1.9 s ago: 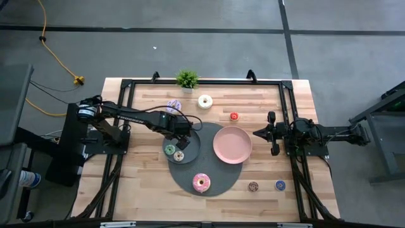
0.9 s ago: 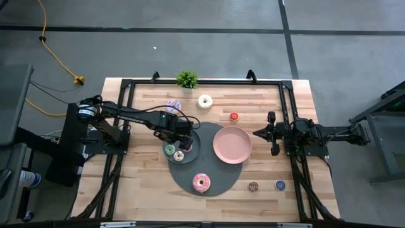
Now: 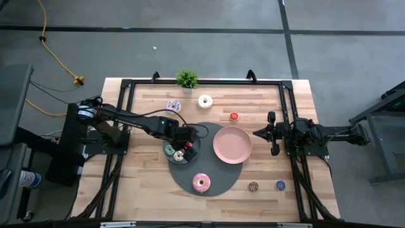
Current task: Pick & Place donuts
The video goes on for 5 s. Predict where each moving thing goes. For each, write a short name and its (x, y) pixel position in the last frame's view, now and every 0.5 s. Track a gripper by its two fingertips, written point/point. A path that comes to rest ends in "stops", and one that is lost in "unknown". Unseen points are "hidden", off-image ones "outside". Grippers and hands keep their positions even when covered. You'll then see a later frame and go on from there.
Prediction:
robot's left gripper: (185, 146)/(192, 155) (188, 155)/(193, 165) (194, 169)/(199, 180) (193, 173)/(199, 183) (190, 172)/(198, 180) (191, 174)/(200, 181) (194, 177)/(202, 184) (195, 178)/(204, 185) (196, 179)/(201, 183) (198, 180)/(200, 182) (201, 182)/(202, 183)

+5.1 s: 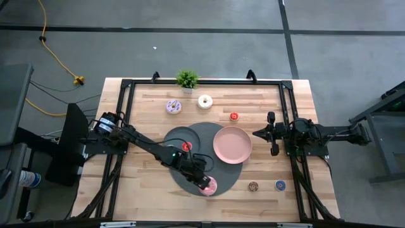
pink frosted donut: (208, 186) (215, 165) (222, 145) (224, 140) stops
robot's left gripper: (203, 182)/(204, 183) (217, 173)/(218, 174) (220, 144)/(222, 144) (220, 138)/(221, 139) (218, 139)/(221, 139) (216, 138)/(221, 139) (213, 128)/(219, 129) (192, 113)/(198, 114) (175, 109)/(181, 109) (166, 113)/(171, 112) (164, 111)/(169, 109)

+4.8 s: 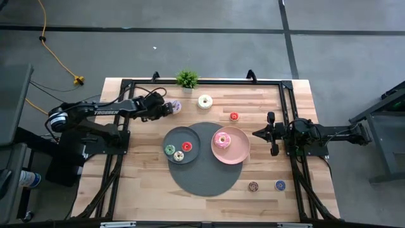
robot's left gripper: (164, 114)/(169, 112) (163, 112)/(168, 110) (165, 108)/(170, 106) (162, 112)/(169, 106) (164, 111)/(170, 105) (167, 111)/(172, 105) (168, 111)/(174, 104) (168, 110)/(173, 106) (169, 110)/(172, 106) (172, 109)/(174, 107) (177, 107)/(179, 106)

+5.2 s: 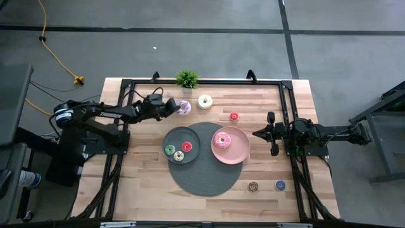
purple frosted donut: (183, 108) (195, 114) (212, 131) (218, 137) (223, 142) (227, 147) (229, 152) stops
robot's left gripper: (178, 108)/(180, 107) (190, 112)/(192, 112) (209, 127)/(211, 128) (217, 142)/(220, 143) (214, 142)/(217, 142) (222, 144)/(226, 145) (223, 147)/(226, 148) (221, 146)/(226, 148) (221, 144)/(228, 147) (221, 144)/(227, 147) (218, 135)/(224, 140)

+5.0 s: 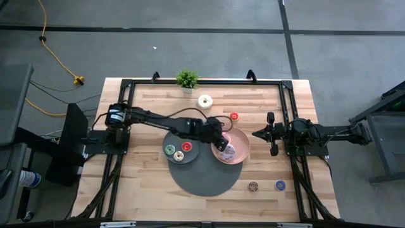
white frosted donut: (205, 101) (205, 101) (205, 101) (205, 101) (205, 101) (205, 101) (206, 101) (207, 102) (209, 102) (211, 101) (216, 104)
robot's left gripper: (218, 134)/(224, 139) (214, 124)/(219, 128) (203, 110)/(209, 113) (196, 98)/(203, 99) (194, 98)/(201, 98) (196, 100)/(203, 100) (198, 101)/(205, 100) (200, 102)/(206, 101) (202, 102)/(205, 102) (206, 101)/(208, 101) (211, 102)/(213, 103)

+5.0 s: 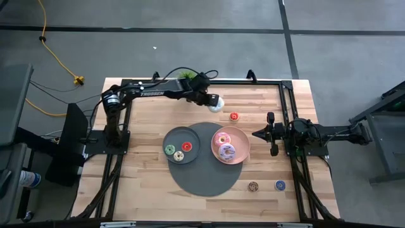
white frosted donut: (216, 104) (224, 120) (232, 130) (235, 134) stops
robot's left gripper: (211, 102)/(213, 103) (220, 117)/(222, 118) (228, 126)/(230, 127) (231, 132)/(233, 133) (233, 131)/(236, 135) (235, 124)/(238, 129) (223, 120)/(224, 126) (191, 120)/(191, 126) (167, 116)/(167, 121) (161, 119)/(159, 124) (159, 122)/(157, 127)

